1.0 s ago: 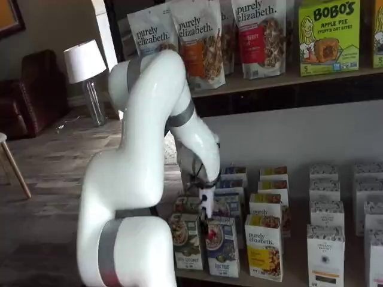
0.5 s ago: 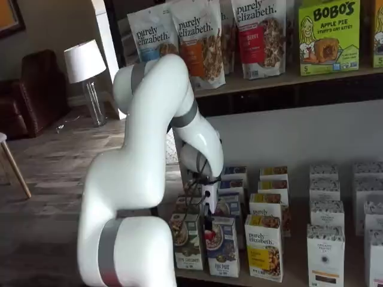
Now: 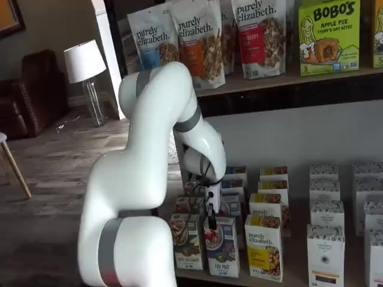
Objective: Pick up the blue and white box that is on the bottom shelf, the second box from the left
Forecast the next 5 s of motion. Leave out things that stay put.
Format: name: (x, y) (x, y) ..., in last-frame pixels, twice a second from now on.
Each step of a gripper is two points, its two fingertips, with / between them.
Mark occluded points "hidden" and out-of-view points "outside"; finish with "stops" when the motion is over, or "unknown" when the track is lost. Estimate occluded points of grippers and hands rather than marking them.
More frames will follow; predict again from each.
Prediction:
blue and white cereal box: (222, 247) (222, 247) (222, 247) (222, 247) (222, 247) (221, 248) (221, 248) (219, 249) (217, 250) (212, 253) (202, 257)
robot gripper: (213, 230)/(216, 221) (215, 233)/(218, 224) (218, 236)/(221, 227) (220, 239)/(222, 230) (220, 240)/(222, 232) (220, 239)/(221, 233) (219, 240)/(221, 234) (217, 240)/(219, 234) (215, 240)/(218, 235) (211, 242)/(213, 236) (199, 246)/(202, 240)

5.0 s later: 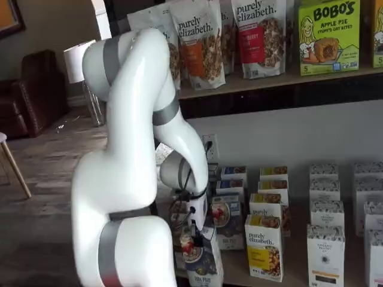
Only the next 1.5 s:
blue and white cereal box: (202, 257) (191, 245) (183, 216) (175, 193)
robot gripper: (199, 246)/(202, 240) (186, 233)/(189, 227) (177, 201)/(180, 196) (169, 176)/(174, 171)

